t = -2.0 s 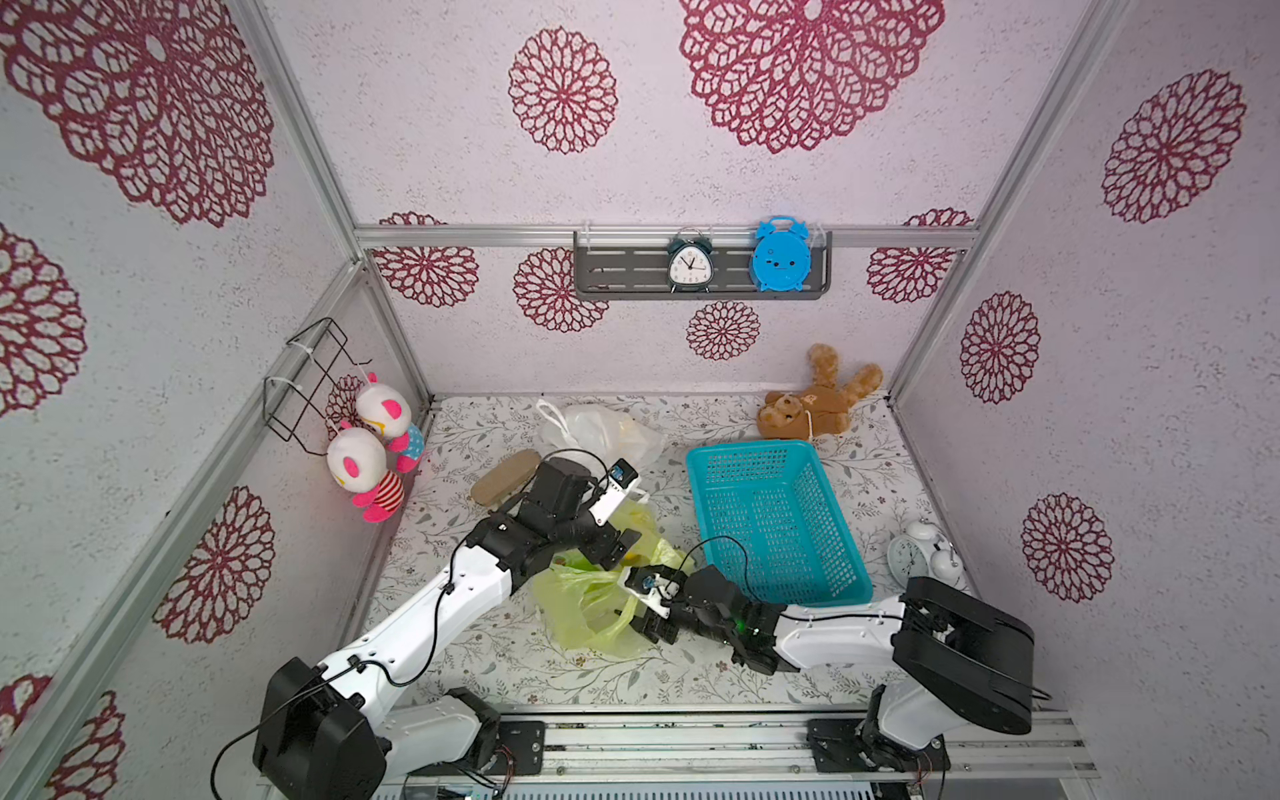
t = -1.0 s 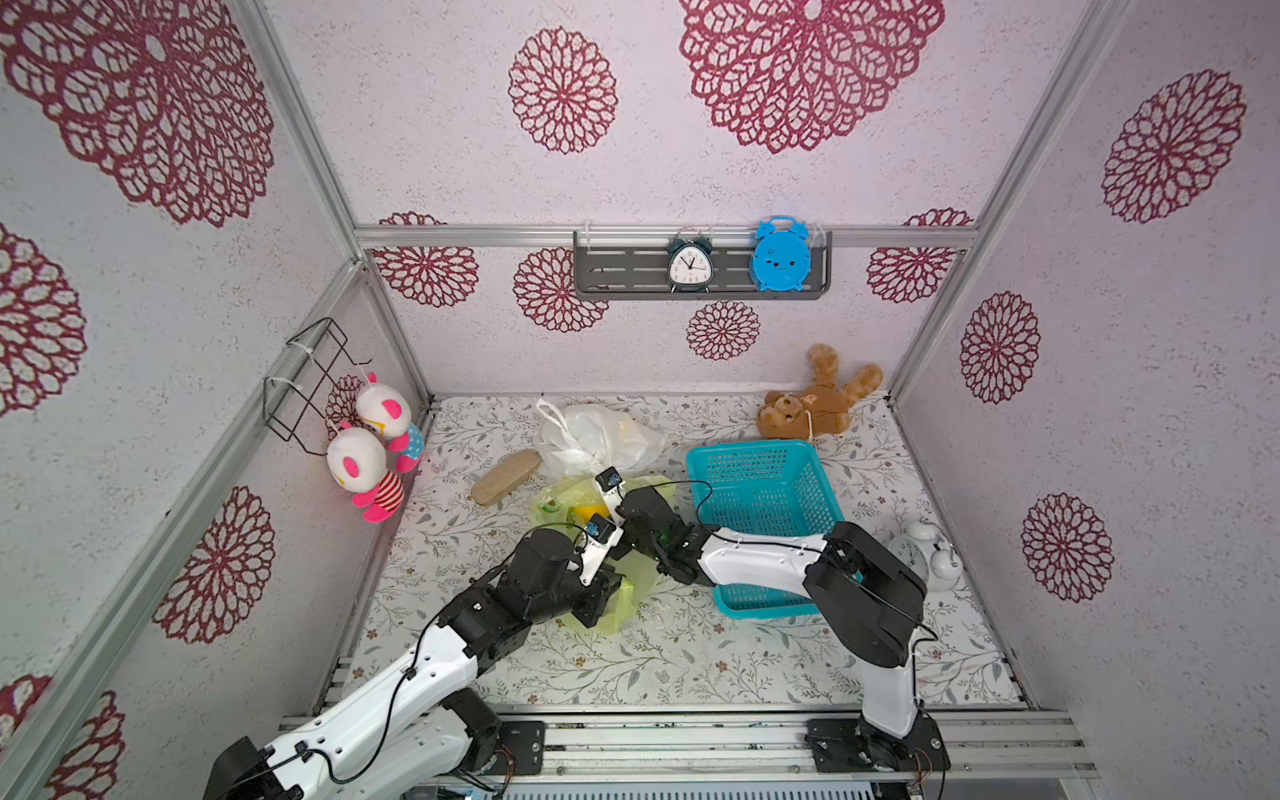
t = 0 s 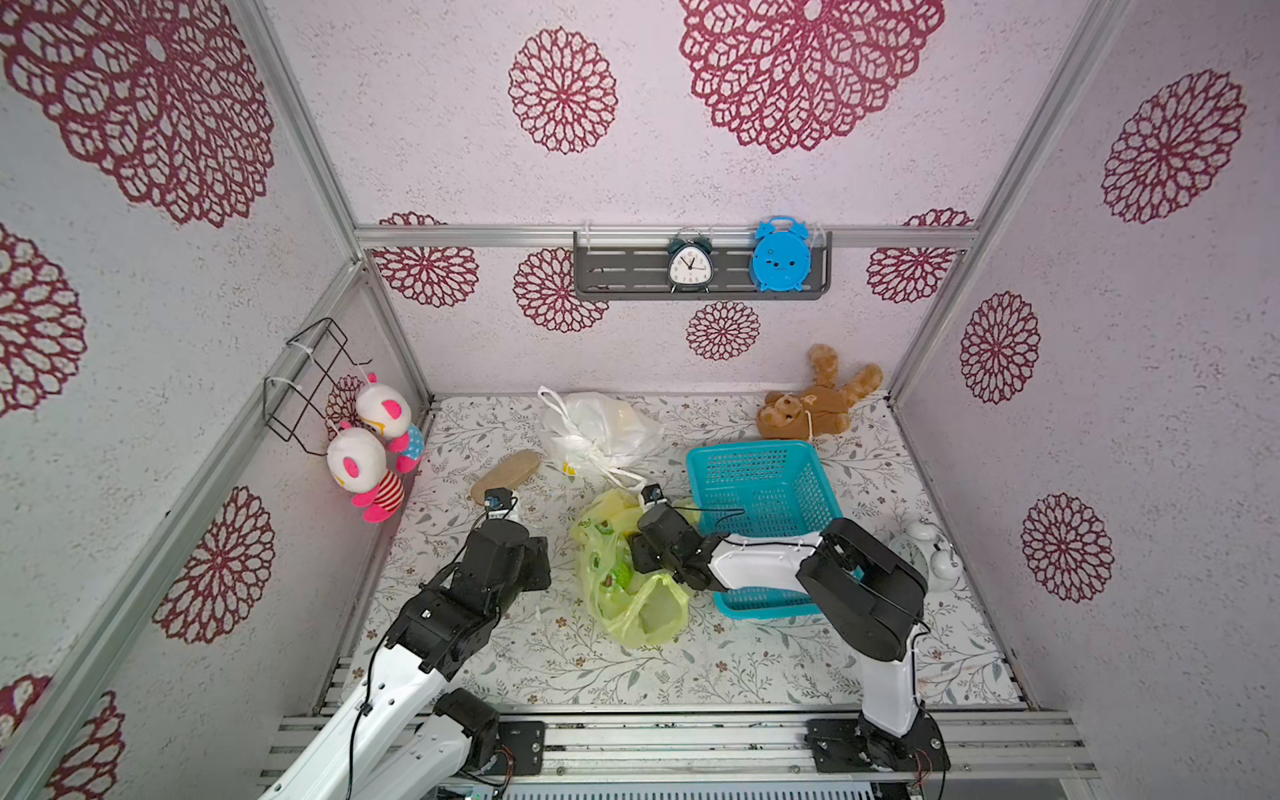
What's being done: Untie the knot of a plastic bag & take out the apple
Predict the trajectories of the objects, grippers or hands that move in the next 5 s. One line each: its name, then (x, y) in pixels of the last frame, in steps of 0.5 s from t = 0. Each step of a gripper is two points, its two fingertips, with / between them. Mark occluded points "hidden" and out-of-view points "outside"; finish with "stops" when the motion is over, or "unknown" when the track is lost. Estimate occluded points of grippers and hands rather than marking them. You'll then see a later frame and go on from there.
robot's left gripper: (522, 545)/(547, 542) (584, 569)/(628, 570) (593, 569)/(595, 568) (590, 569)/(592, 568) (591, 570)/(593, 570) (588, 568)/(590, 568) (581, 567)/(583, 567) (564, 551)/(566, 550) stops
robot's right gripper: (629, 544)/(656, 537) (620, 526)/(650, 516) (619, 581)/(637, 562) (625, 634)/(642, 609) (614, 570)/(638, 547) (597, 568)/(627, 544) (602, 570)/(630, 549) (628, 576)/(650, 545) (635, 579)/(658, 552) stops

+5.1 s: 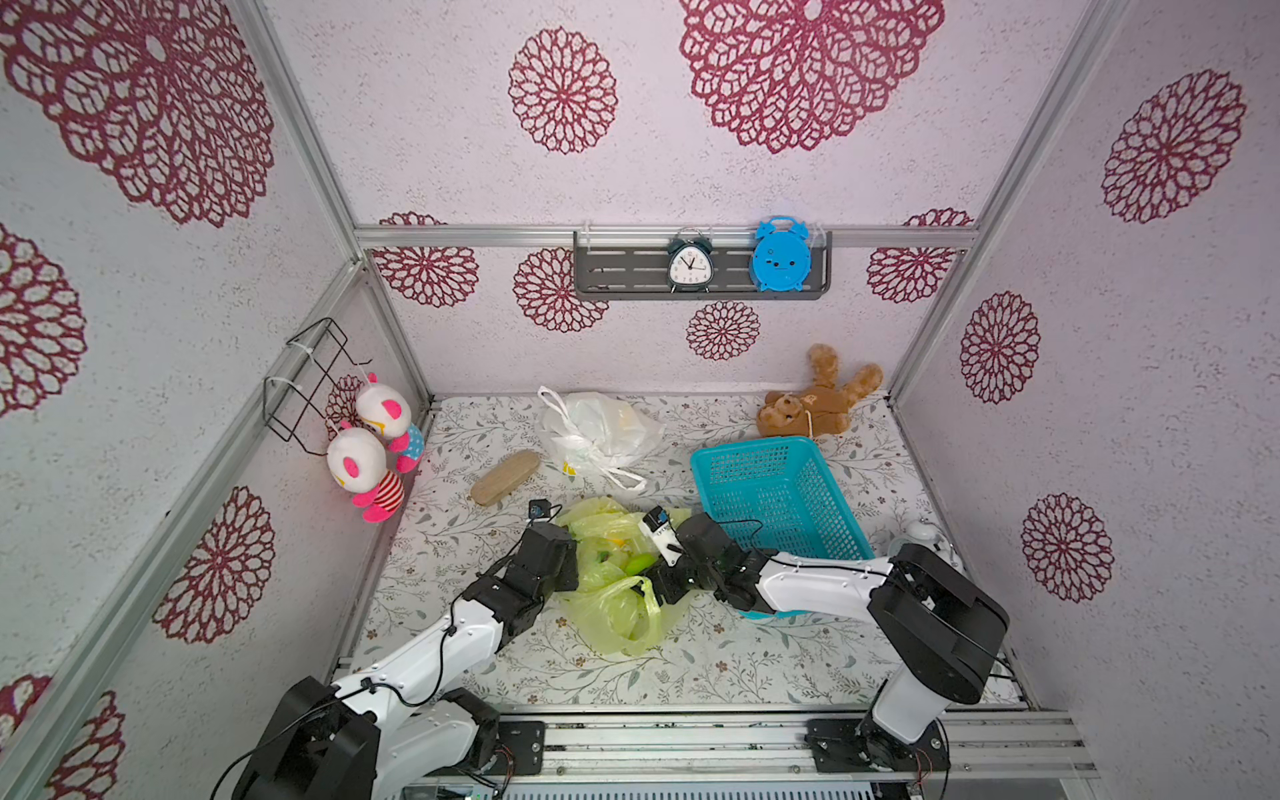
green apple: (642, 566) hidden hidden hidden (806, 530) (788, 538) (779, 545) stops
orange-yellow round fruit: (614, 540) (613, 538) (612, 537) (614, 534) (618, 528) (626, 524) (619, 516) (612, 508) (614, 510) (620, 526) (616, 522)
robot's left gripper: (556, 553)/(560, 553) (555, 553)/(559, 552) (558, 548)/(562, 548) (545, 525)/(591, 525) (572, 548)/(599, 549) (585, 541)/(595, 541) (590, 540)/(595, 540) (599, 548)/(600, 548) (586, 541)/(614, 543) (564, 512)/(612, 522) (589, 521)/(606, 527)
robot's right gripper: (631, 583)/(660, 560) (645, 566)/(670, 545) (759, 501)/(797, 496) (751, 516)/(797, 511) (638, 547)/(657, 534) (627, 576)/(641, 551) (620, 559)/(635, 542) (611, 521)/(637, 503) (607, 521)/(636, 505) (621, 546)/(645, 531) (623, 542)/(646, 528)

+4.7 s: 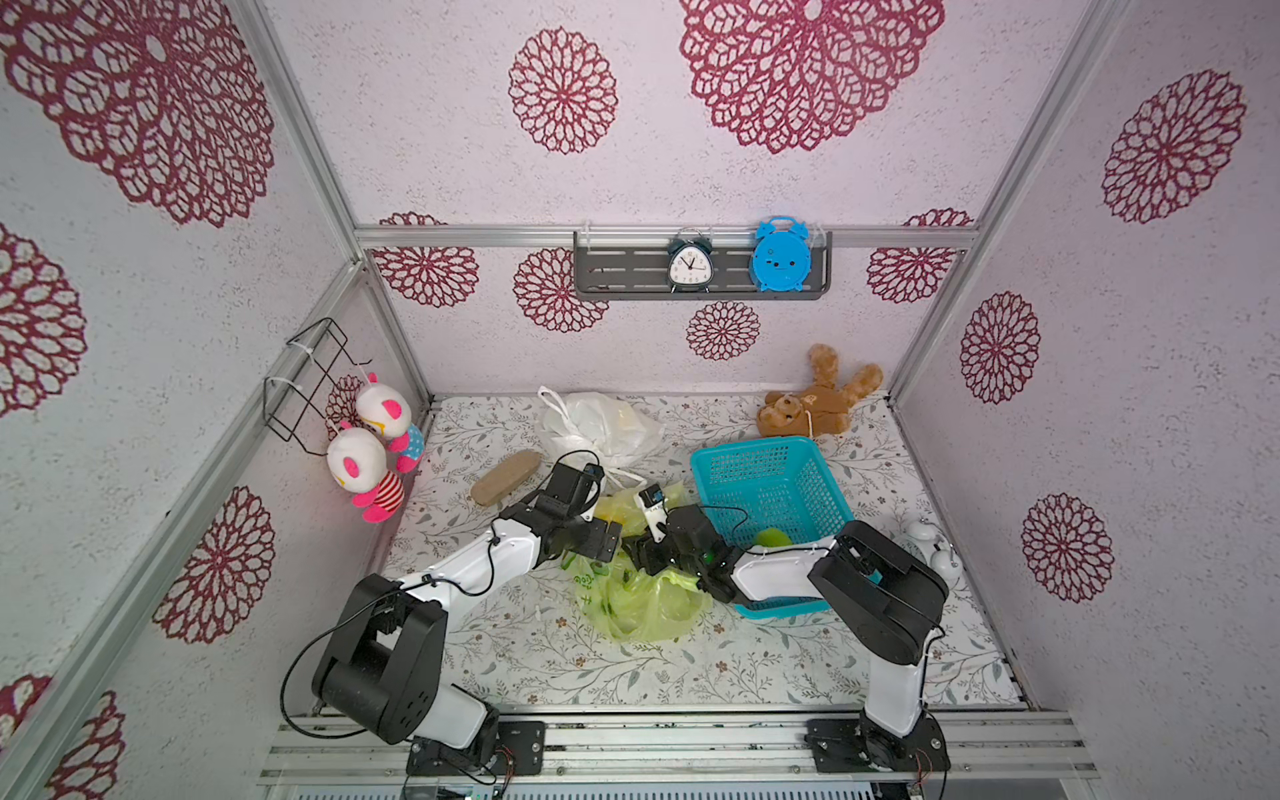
yellow-green plastic bag: (636, 568) (636, 560) (638, 549) (639, 533) (637, 523) (637, 525) (638, 528) (638, 528) (640, 530) (643, 534) (638, 542)
orange-yellow round fruit: (616, 522) (616, 522) (618, 511) (618, 487) (613, 474) (616, 475) (620, 479) (623, 481) (625, 482) (627, 482) (636, 496)
robot's left gripper: (570, 524)/(615, 539) (589, 518)/(591, 518) (605, 509)/(606, 509) (598, 491)/(599, 491) (596, 491)/(597, 491) (596, 496)/(597, 496) (588, 462)/(612, 459) (610, 462)/(630, 462) (616, 478)/(623, 476) (614, 483)/(617, 483) (596, 491)/(597, 491)
robot's right gripper: (621, 541)/(645, 527) (624, 542)/(647, 528) (607, 514)/(636, 496) (607, 509)/(637, 489) (606, 491)/(637, 478) (623, 497)/(641, 490) (621, 510)/(640, 499) (626, 503)/(649, 490) (624, 494)/(652, 478) (616, 497)/(646, 480) (625, 509)/(655, 493)

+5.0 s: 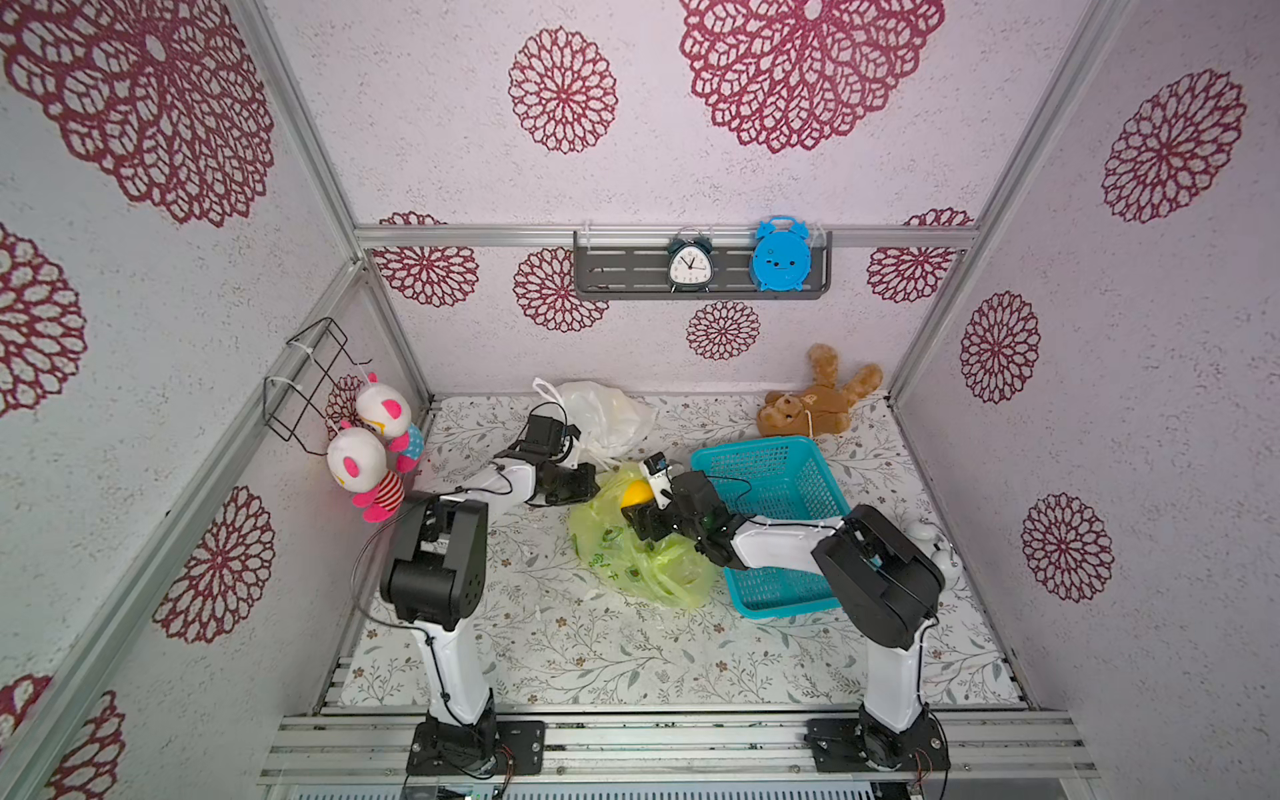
yellow-green plastic bag: (638, 542) (590, 534) (521, 492) (486, 429) (477, 425) (474, 428) (473, 434) (474, 448) stops
white plastic bag with lemon print: (594, 420) (594, 422) (594, 424) (594, 424) (594, 424) (592, 421) (591, 422) (600, 448) (612, 506) (618, 524) (620, 531)
green apple: hidden hidden (776, 544) (792, 563) (797, 578) hidden hidden (794, 580) stops
orange-yellow round fruit: (636, 496) (640, 496) (742, 468) (761, 507) hidden hidden (773, 492) stops
robot's left gripper: (596, 491)/(598, 491) (527, 496)/(529, 495) (456, 459)/(457, 459) (410, 376)/(432, 364) (407, 368)/(455, 348) (464, 389)/(517, 378) (486, 484)/(537, 472) (529, 496)/(579, 495) (558, 489)/(606, 506) (599, 511)/(622, 529) (607, 530)/(608, 531)
robot's right gripper: (625, 509)/(655, 493) (630, 511)/(657, 490) (723, 470)/(764, 462) (753, 520)/(804, 514) (688, 475)/(728, 457) (600, 458)/(628, 430) (602, 448)/(614, 434) (628, 472)/(630, 470) (644, 550)/(645, 548) (649, 556)/(651, 553) (651, 565)/(666, 537)

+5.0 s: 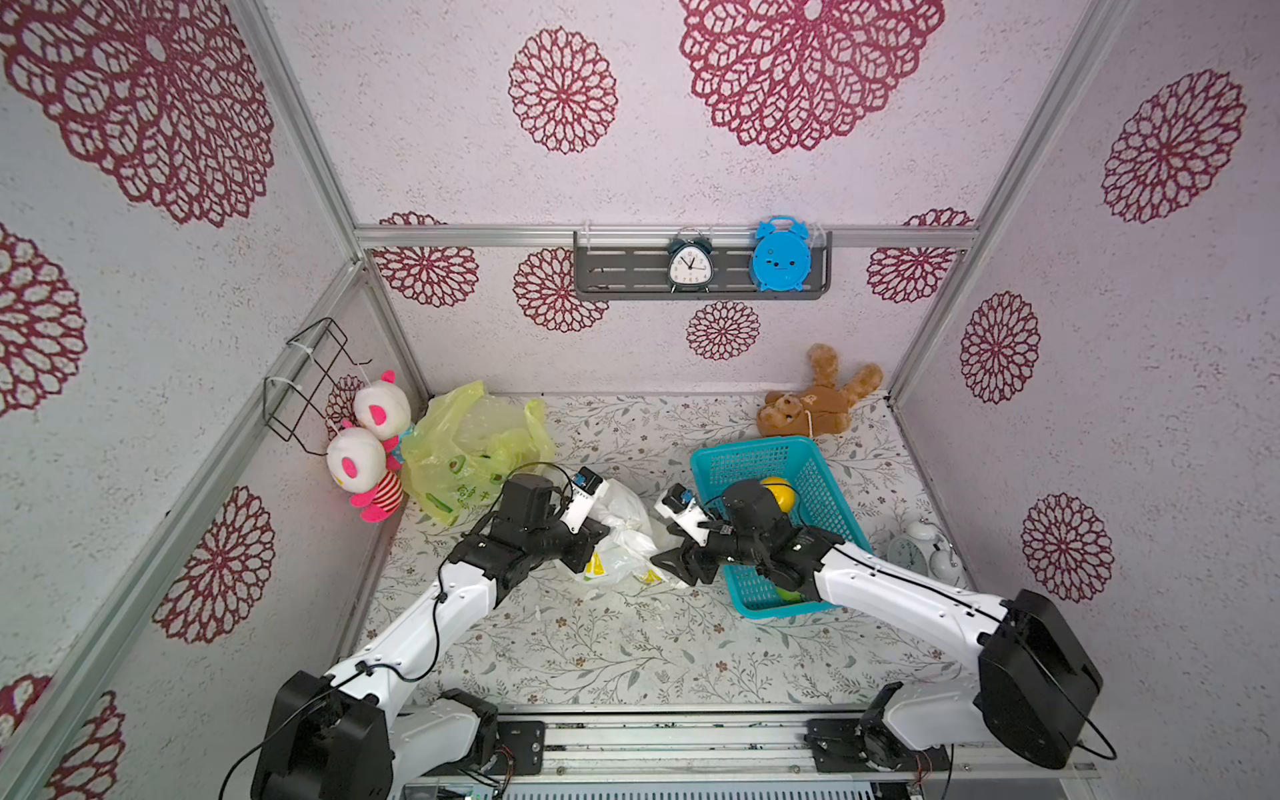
white plastic bag with lemon print: (620, 532) (617, 529) (611, 526) (600, 535) (595, 540) (601, 534) (612, 526) (622, 518) (620, 505) (616, 486) (620, 491)
robot's left gripper: (606, 530)/(608, 531) (606, 524)/(608, 525) (556, 518)/(557, 518) (534, 522)/(535, 522) (535, 521)/(537, 521) (511, 523)/(546, 523) (555, 424)/(600, 452) (588, 469)/(616, 497) (598, 484)/(599, 485) (569, 443)/(571, 443) (585, 432)/(586, 433)
robot's right gripper: (652, 561)/(668, 532) (633, 538)/(642, 520) (676, 500)/(677, 499) (640, 510)/(666, 473) (601, 508)/(605, 496) (639, 473)/(641, 471) (634, 475)/(634, 472) (642, 480)/(643, 478) (646, 485)/(647, 483) (664, 447)/(664, 446) (655, 432)/(675, 411)

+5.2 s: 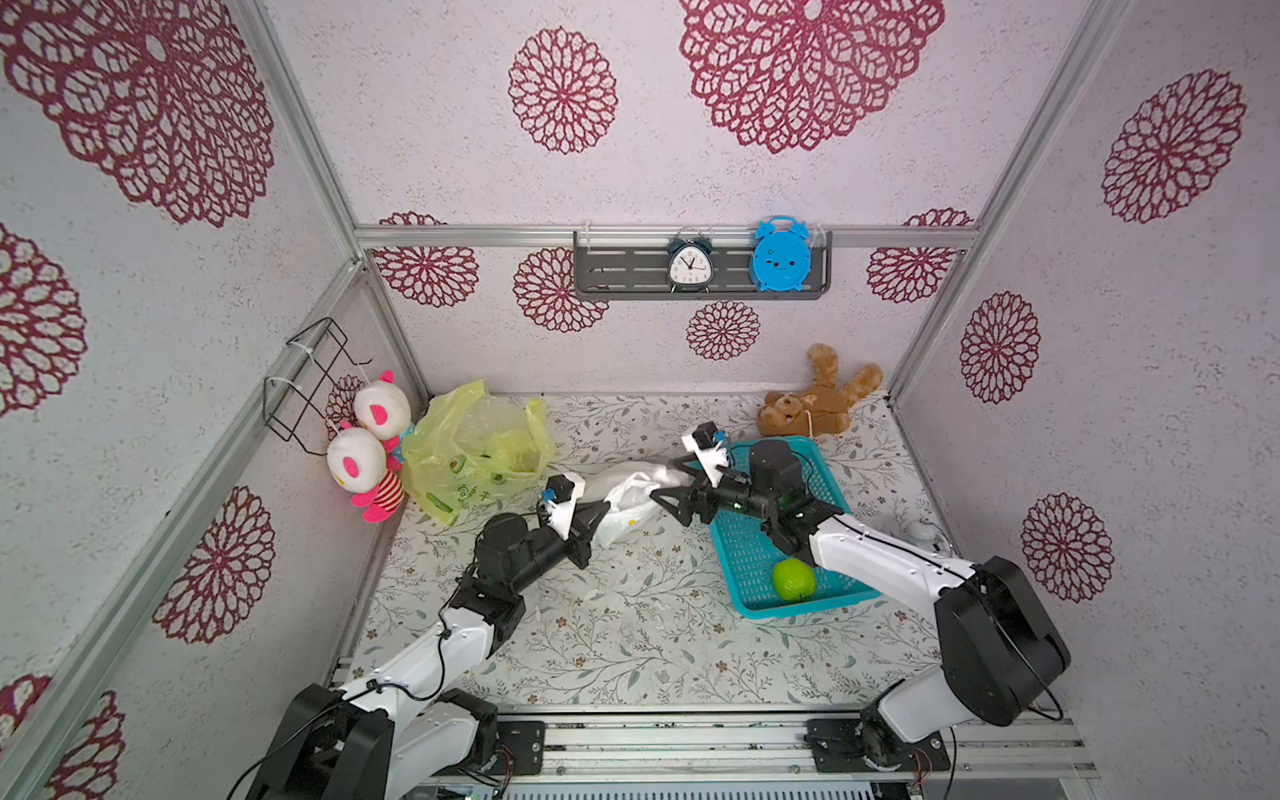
white plastic bag with lemon print: (626, 502) (619, 519) (632, 539) (643, 558) (637, 558) (633, 560) (632, 563) (629, 564) (626, 557) (616, 554) (610, 554)
robot's left gripper: (607, 503)/(609, 504) (568, 520)/(594, 534) (620, 506)/(657, 538) (655, 555)/(687, 593) (658, 560)/(660, 562) (649, 545)/(658, 554) (654, 560)/(655, 562) (643, 551)/(645, 553) (603, 524)/(605, 525) stops
robot's right gripper: (649, 494)/(671, 464) (667, 530)/(684, 511) (686, 522)/(688, 521) (698, 519)/(698, 518) (705, 539)/(717, 529) (688, 575)/(700, 550) (676, 556)/(695, 536) (664, 548)/(679, 535) (657, 586)/(671, 578) (620, 566)/(633, 539) (625, 554)/(641, 538)

